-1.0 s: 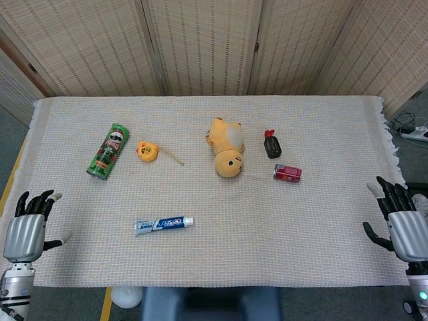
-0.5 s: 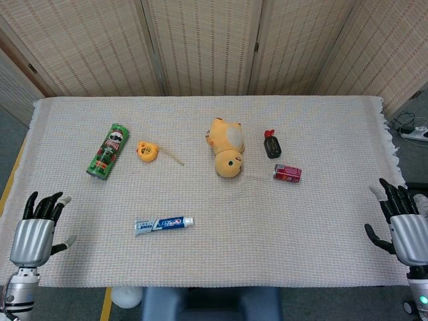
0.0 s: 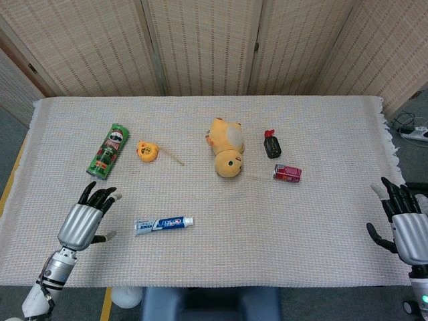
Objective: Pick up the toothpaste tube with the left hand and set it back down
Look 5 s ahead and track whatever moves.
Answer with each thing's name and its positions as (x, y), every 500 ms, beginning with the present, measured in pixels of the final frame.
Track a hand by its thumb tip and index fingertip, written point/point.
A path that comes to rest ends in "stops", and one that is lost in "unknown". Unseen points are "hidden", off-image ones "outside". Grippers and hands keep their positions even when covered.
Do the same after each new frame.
blue and white toothpaste tube: (164, 224) (164, 224) (164, 223) (165, 221) (165, 220) (166, 218) (174, 206) (188, 199) (198, 201) (202, 204) (202, 204)
left robot hand: (115, 233)/(121, 195) (148, 234)/(161, 203) (158, 231)/(169, 204) (157, 229)/(167, 204) (161, 228)/(170, 209) (165, 226)/(171, 208) (173, 214)/(176, 197) (185, 206)/(188, 189) (194, 209)/(198, 191) (199, 212)/(203, 194) (199, 213)/(203, 195)
right robot hand: (368, 224)/(372, 185) (370, 225)/(374, 185) (372, 226)/(376, 186) (372, 226)/(377, 187) (374, 227)/(378, 188) (371, 227)/(375, 188) (332, 219)/(328, 181) (282, 210)/(270, 173) (248, 207)/(232, 171) (234, 207)/(216, 172) (230, 205)/(212, 171)

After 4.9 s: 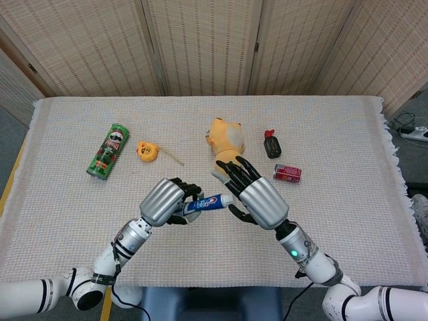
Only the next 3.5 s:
blue and white toothpaste tube: (202, 204) (202, 205) (199, 208) (198, 210) (195, 209) (189, 208) (187, 209) (190, 211)
left robot hand: (199, 212)/(203, 195) (200, 215)/(203, 197) (199, 216)/(202, 199) (197, 217)/(201, 201) (194, 216)/(198, 200) (186, 214)/(193, 200) (172, 207)/(181, 191) (158, 197)/(167, 179)
right robot hand: (230, 206)/(212, 172) (230, 203)/(213, 167) (233, 201)/(217, 165) (230, 200)/(212, 166) (229, 202)/(211, 168) (274, 200)/(264, 164) (309, 201)/(305, 163) (320, 204)/(317, 165)

